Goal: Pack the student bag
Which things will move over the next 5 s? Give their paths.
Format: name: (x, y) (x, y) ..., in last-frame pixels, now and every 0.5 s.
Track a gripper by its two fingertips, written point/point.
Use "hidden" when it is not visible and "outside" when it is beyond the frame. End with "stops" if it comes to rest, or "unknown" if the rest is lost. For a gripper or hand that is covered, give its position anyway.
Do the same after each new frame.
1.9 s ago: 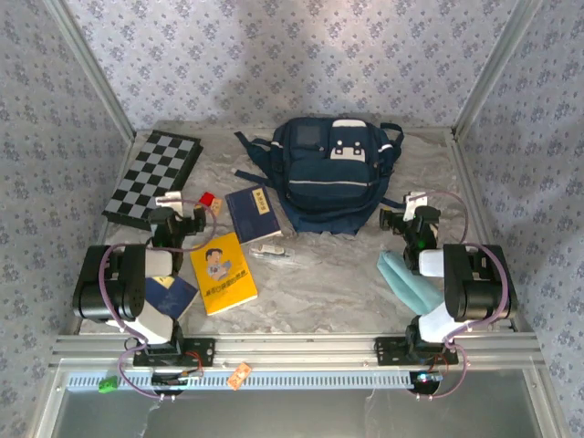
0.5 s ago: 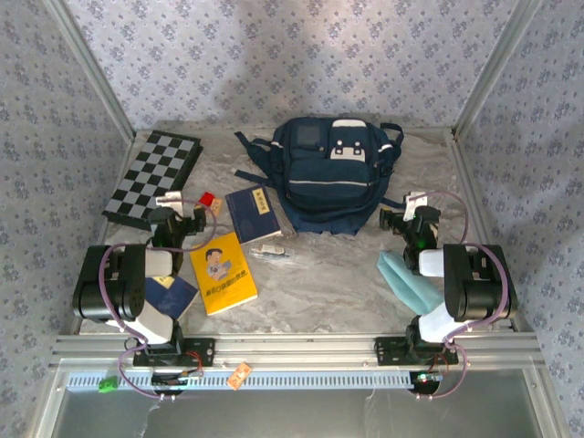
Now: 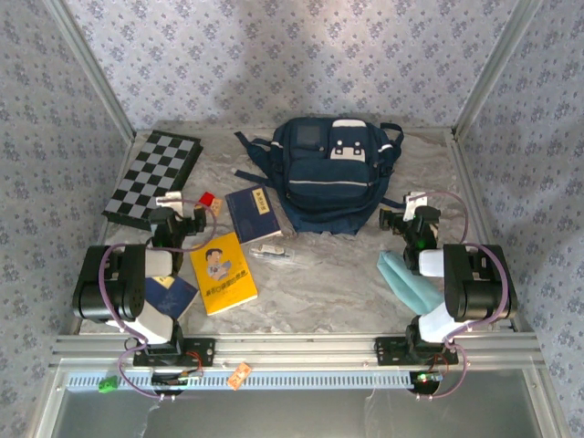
navy backpack: (329, 173) (329, 173) (329, 173) (329, 173) (329, 173) (321, 173) (319, 174) (319, 174) (328, 175) (342, 180) (343, 180)
dark blue book with yellow label: (253, 214) (253, 214) (253, 214) (253, 214) (253, 214) (246, 214) (245, 213) stops
robot's left gripper: (166, 211)/(196, 208) (158, 201)/(190, 195) (160, 216)/(184, 198) (218, 221)/(244, 211) (236, 225)/(262, 217) (233, 224)/(261, 216) (265, 220)/(291, 213) (291, 221)/(317, 214) (289, 208)/(315, 203) (275, 189)/(301, 184) (293, 217)/(320, 214)
robot's right gripper: (387, 209)/(418, 209) (406, 189)/(437, 197) (389, 205)/(414, 220) (346, 208)/(370, 223) (340, 209)/(354, 217) (307, 211)/(327, 220) (366, 185)/(387, 201) (363, 191)/(370, 196) (367, 204)/(368, 204) (346, 213)/(359, 222) (375, 215)/(390, 235)

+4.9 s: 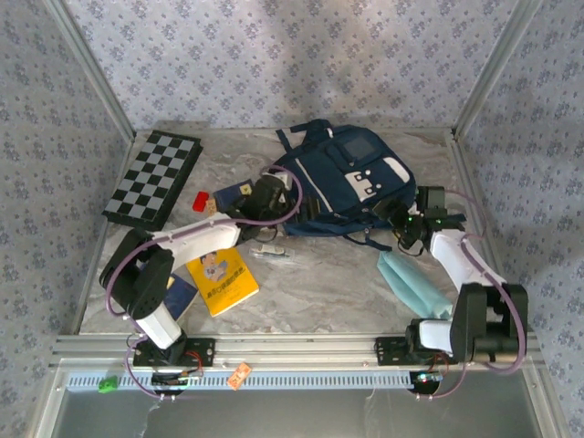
robot's left gripper: (287, 209)/(314, 205) (305, 229)/(332, 226) (302, 194)/(328, 194) (300, 195)/(325, 201) (331, 238)/(347, 246) (336, 221)/(351, 228) (344, 215)/(345, 215) (336, 217)/(337, 218) (327, 219)/(328, 219) (328, 228)/(328, 228) (330, 226)/(331, 226)
robot's right gripper: (377, 212)/(392, 232) (377, 215)/(381, 221) (373, 211)/(373, 211) (368, 209)/(368, 209) (368, 208)/(368, 208) (363, 209)/(363, 209) (359, 209)/(359, 209) (363, 209)/(363, 209) (370, 207)/(370, 207) (377, 201)/(377, 201) (383, 196)/(384, 197)

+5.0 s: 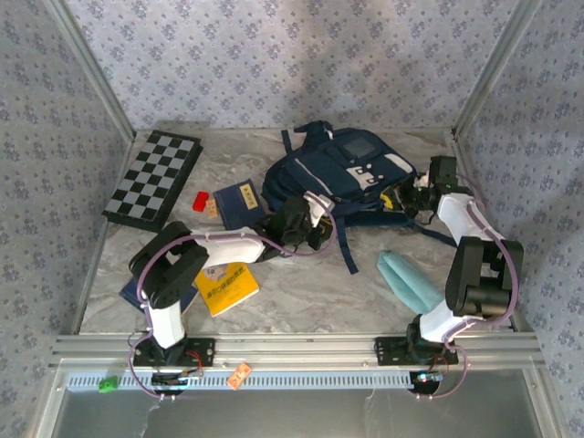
robot's left gripper: (330, 226)/(331, 226) (327, 225)/(328, 226) (329, 226)/(330, 226) (327, 230)/(328, 230) (297, 225)/(298, 226) (322, 223)/(323, 224) (326, 220)/(327, 221) (328, 222)/(329, 222) (308, 223)/(309, 223) (319, 223)/(319, 223) (332, 229)/(333, 230)
robot's right gripper: (383, 196)/(384, 197) (378, 195)/(386, 217) (343, 210)/(349, 229) (348, 210)/(348, 210) (365, 211)/(366, 212) (378, 180)/(386, 192) (342, 206)/(350, 225) (344, 211)/(346, 216) (361, 213)/(362, 214) (376, 194)/(382, 202) (381, 197)/(394, 213)

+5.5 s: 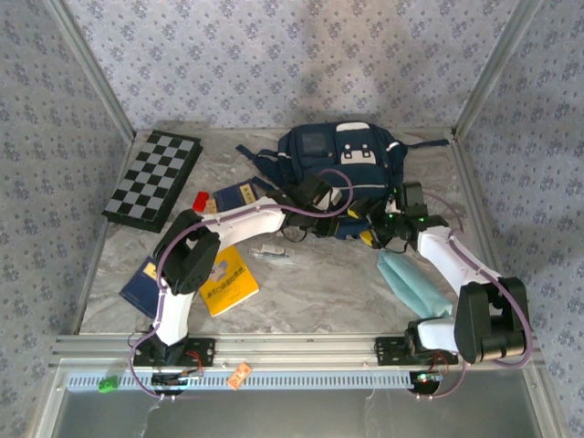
yellow book: (222, 275) (222, 275) (222, 275) (222, 275) (222, 275) (222, 275) (222, 275) (222, 275) (222, 274) (226, 273) (234, 272)
robot's left gripper: (333, 228)/(334, 228) (333, 227)/(333, 228) (319, 223)/(320, 223) (285, 200)/(286, 200) (282, 187)/(283, 187) (252, 190)/(264, 188) (226, 236)/(243, 231) (195, 272)/(217, 259) (187, 270)/(209, 255) (201, 264)/(220, 251) (205, 265)/(222, 252)
robot's right gripper: (351, 212)/(361, 233) (346, 212)/(350, 221) (349, 215)/(349, 215) (359, 215)/(359, 216) (351, 215)/(352, 216) (347, 210)/(358, 224) (307, 237)/(326, 242) (271, 266)/(285, 265) (258, 270)/(271, 269) (252, 268)/(264, 268) (248, 270)/(266, 268)

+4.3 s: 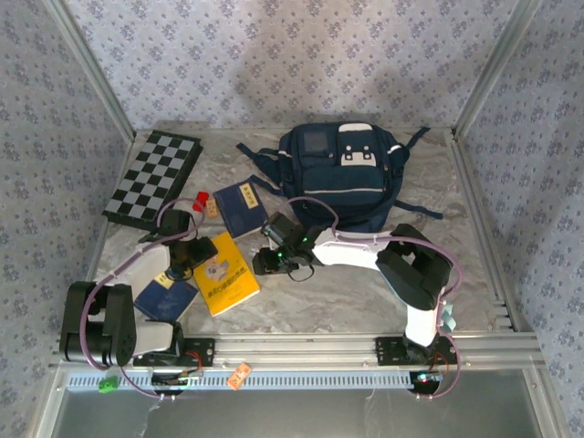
yellow book: (223, 274) (231, 273) (235, 272) (234, 271) (233, 271) (234, 270) (241, 246) (256, 218) (275, 196) (288, 193) (302, 181)
robot's left gripper: (191, 268)/(212, 253) (204, 265)/(222, 252) (205, 265)/(222, 252) (205, 265)/(221, 252) (205, 265)/(221, 252) (203, 266)/(221, 252) (195, 238)/(217, 221) (223, 217)/(234, 202) (259, 218)/(266, 206) (270, 210)/(271, 209) (290, 196)/(291, 195)
robot's right gripper: (257, 269)/(268, 268) (247, 268)/(263, 267) (243, 271)/(261, 270) (241, 266)/(256, 266) (244, 266)/(253, 267) (247, 267)/(248, 267) (249, 248)/(249, 248) (285, 217)/(285, 217) (296, 198)/(296, 198) (307, 200)/(311, 205) (312, 197)/(322, 215)

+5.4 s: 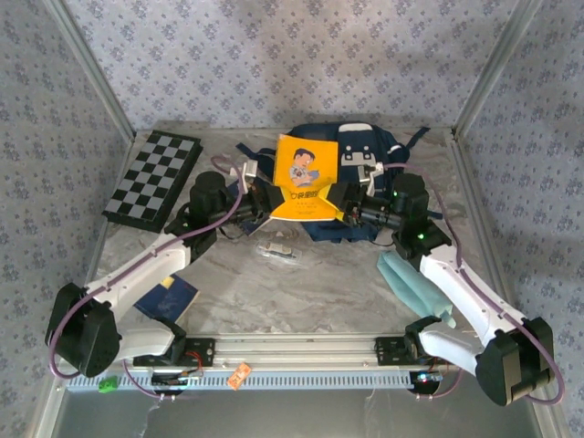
yellow book: (306, 179) (311, 186) (361, 210) (398, 224) (392, 224) (401, 225) (390, 229) (362, 215) (346, 197) stops
robot's left gripper: (289, 197)/(290, 195) (292, 204)/(295, 201) (298, 202)/(313, 208) (326, 194)/(338, 212) (338, 193)/(345, 205) (342, 192)/(342, 192) (343, 166)/(343, 167) (346, 164)/(346, 164) stops
robot's right gripper: (320, 193)/(323, 202) (330, 208)/(330, 209) (372, 228)/(373, 228) (402, 238)/(403, 239) (400, 238)/(401, 238) (407, 241)/(408, 242) (401, 245)/(401, 246) (370, 229)/(370, 230) (353, 207)/(354, 208) (347, 202)/(354, 209) (360, 210)/(373, 218)

